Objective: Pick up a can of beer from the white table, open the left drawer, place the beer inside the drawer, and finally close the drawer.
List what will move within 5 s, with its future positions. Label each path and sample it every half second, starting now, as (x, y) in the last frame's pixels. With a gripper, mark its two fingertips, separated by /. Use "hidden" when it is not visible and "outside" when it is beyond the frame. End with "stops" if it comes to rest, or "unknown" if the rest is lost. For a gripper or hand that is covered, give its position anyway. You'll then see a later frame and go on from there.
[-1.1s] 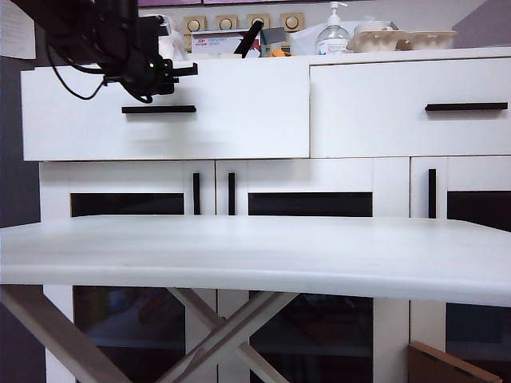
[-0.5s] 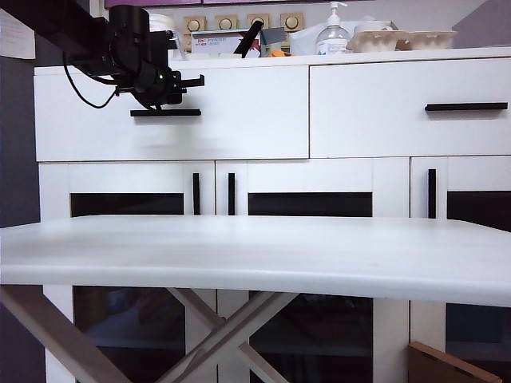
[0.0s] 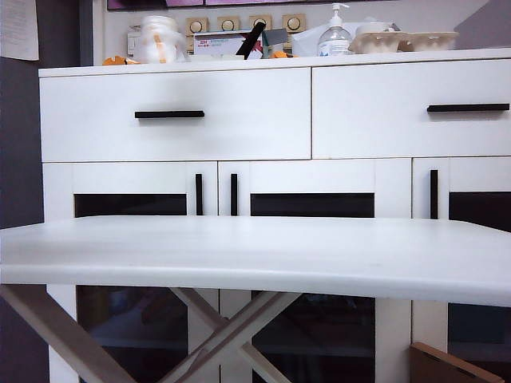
robot's left gripper: (163, 8)/(163, 8) outside outside outside outside outside outside outside outside stops

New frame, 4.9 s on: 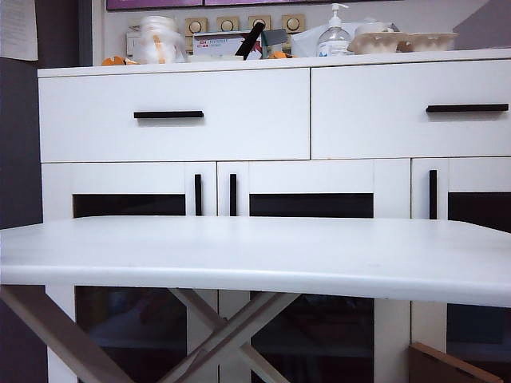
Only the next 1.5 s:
robot's right gripper: outside (506, 5)/(506, 5) outside outside

